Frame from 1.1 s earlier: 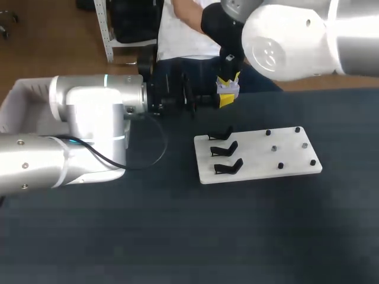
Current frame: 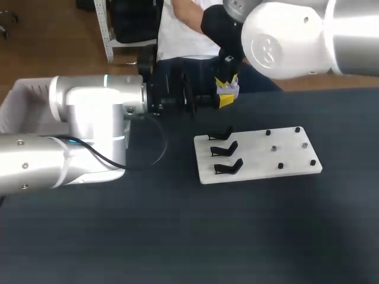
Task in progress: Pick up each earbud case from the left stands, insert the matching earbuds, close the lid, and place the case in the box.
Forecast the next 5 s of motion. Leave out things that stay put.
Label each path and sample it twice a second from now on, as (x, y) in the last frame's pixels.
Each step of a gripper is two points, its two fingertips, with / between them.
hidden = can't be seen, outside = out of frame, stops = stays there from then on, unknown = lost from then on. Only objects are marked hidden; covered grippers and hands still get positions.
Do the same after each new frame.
lavender earbud case: (228, 91) (228, 91) (228, 91) (228, 91) (228, 91) (228, 89) (228, 89) (228, 89) (228, 90) (214, 77) (151, 65)
robot's left gripper: (231, 91)/(232, 97) (231, 91)/(232, 97) (231, 91)/(232, 97) (231, 91)/(232, 97) (231, 91)/(233, 97) (231, 91)/(233, 97) (231, 91)/(233, 97) (231, 91)/(233, 97) (231, 91)/(233, 97) (222, 81)/(224, 87) (147, 44)/(151, 50)
robot's right gripper: (224, 85)/(228, 81) (224, 87)/(228, 84) (225, 88)/(229, 85) (222, 88)/(229, 83) (222, 88)/(229, 82) (220, 86)/(230, 79) (221, 64)/(232, 56) (230, 75)/(240, 69) (226, 79)/(238, 72) (234, 70)/(256, 60) (260, 91)/(293, 80)

